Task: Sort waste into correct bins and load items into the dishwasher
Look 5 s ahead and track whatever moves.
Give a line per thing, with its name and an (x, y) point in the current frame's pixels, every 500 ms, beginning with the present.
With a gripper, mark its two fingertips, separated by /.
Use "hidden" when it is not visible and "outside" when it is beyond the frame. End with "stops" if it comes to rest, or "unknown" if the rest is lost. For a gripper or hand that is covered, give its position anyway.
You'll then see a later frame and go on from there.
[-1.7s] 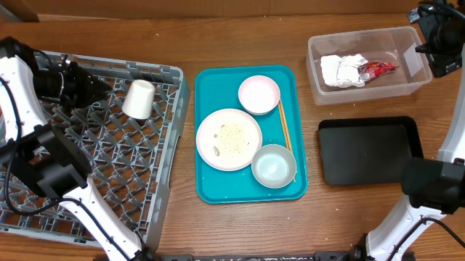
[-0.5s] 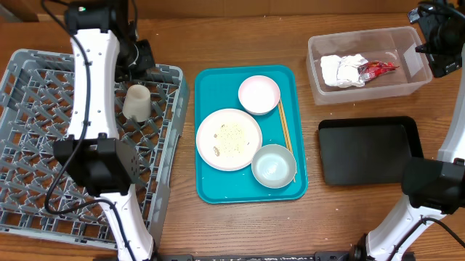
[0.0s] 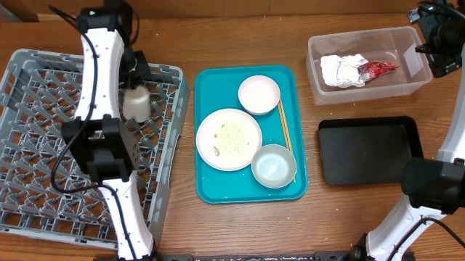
robot's left gripper: (134, 89)/(134, 89) (118, 103)/(118, 103) (115, 94)/(115, 94) (168, 93)/(190, 91) (171, 97)/(191, 97) (176, 105)/(187, 105) (180, 92)/(185, 92) (178, 80)/(183, 80) (171, 83)/(187, 82) (172, 59)/(195, 56) (242, 68)/(266, 72)

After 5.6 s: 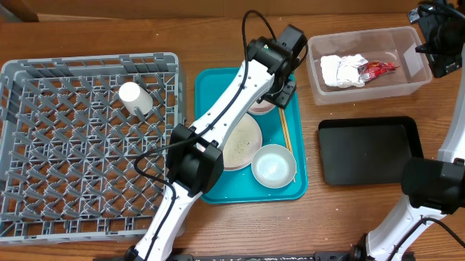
pink bowl: (259, 95) (256, 97) (253, 99) (232, 82) (173, 66) (90, 70) (89, 77) (81, 72) (81, 74) (81, 77) (73, 92)
robot's left gripper: (263, 94)/(281, 102) (260, 105)/(274, 113) (265, 109)/(269, 112) (268, 99)/(268, 99) (188, 52)/(188, 52) (97, 54)/(97, 54) (86, 62)/(86, 62) (79, 59)/(79, 59) (91, 66)/(91, 66) (83, 77)/(82, 71) (83, 100)/(84, 81)

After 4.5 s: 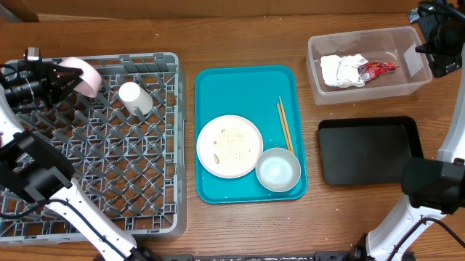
pink bowl: (81, 77) (73, 92) (70, 104) (70, 104) (71, 104) (71, 104) (71, 104) (71, 106) stops
robot's left gripper: (83, 77)/(82, 71) (83, 100)/(84, 81) (46, 98)/(53, 81) (61, 71)/(61, 71) (67, 90)/(67, 90) (69, 104)/(69, 104) (66, 88)/(66, 88) (68, 105)/(68, 105) (73, 98)/(73, 98) (115, 66)/(145, 54) (240, 114)/(267, 119)

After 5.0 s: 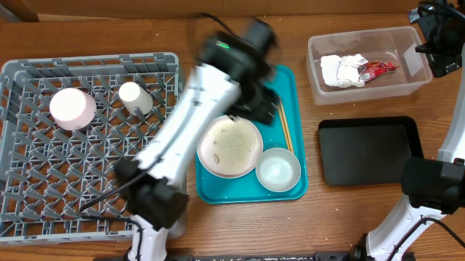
pale grey bowl: (278, 170) (278, 170) (278, 170) (278, 167) (279, 160) (280, 153) (207, 107) (147, 102) (134, 102) (130, 106) (131, 111)
robot's left gripper: (240, 114)/(267, 119) (285, 165)/(304, 176) (289, 170)/(304, 178) (281, 180)/(293, 186) (288, 186)/(288, 186) (299, 165)/(299, 165) (235, 107)/(235, 107) (168, 97)/(168, 97) (138, 93)/(139, 93) (129, 101)/(130, 101) (133, 103)/(133, 103)

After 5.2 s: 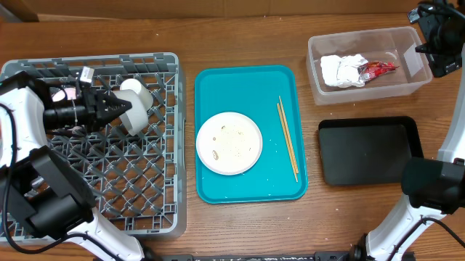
pale grey bowl: (131, 112) (117, 115) (110, 120) (105, 138) (106, 138) (106, 138) (107, 141) stops
robot's left gripper: (130, 105)/(130, 105) (116, 112)/(117, 111) (104, 133)/(106, 126) (93, 142)/(94, 135) (93, 122)/(93, 122) (87, 119)/(87, 119) (98, 140)/(98, 140) (95, 137)/(95, 137) (123, 107)/(148, 95) (243, 98)/(265, 99) (260, 117)/(286, 117)

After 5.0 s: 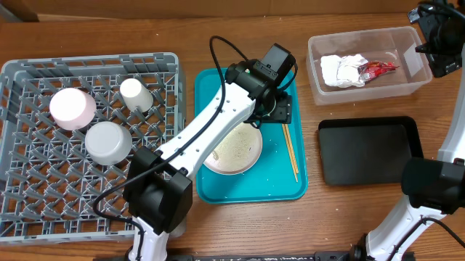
wooden chopstick: (287, 143) (287, 143) (287, 143) (287, 143) (287, 143) (287, 143) (287, 143) (287, 143) (286, 143) (283, 144) (260, 121)
robot's left gripper: (260, 117)/(286, 117) (275, 111)/(312, 113) (260, 105)/(300, 111) (278, 106)/(306, 104) (276, 122)/(293, 120) (274, 123)/(288, 121) (273, 125)/(286, 123) (271, 129)/(284, 127) (271, 130)/(283, 128) (280, 130)/(280, 130) (267, 103)/(267, 103)

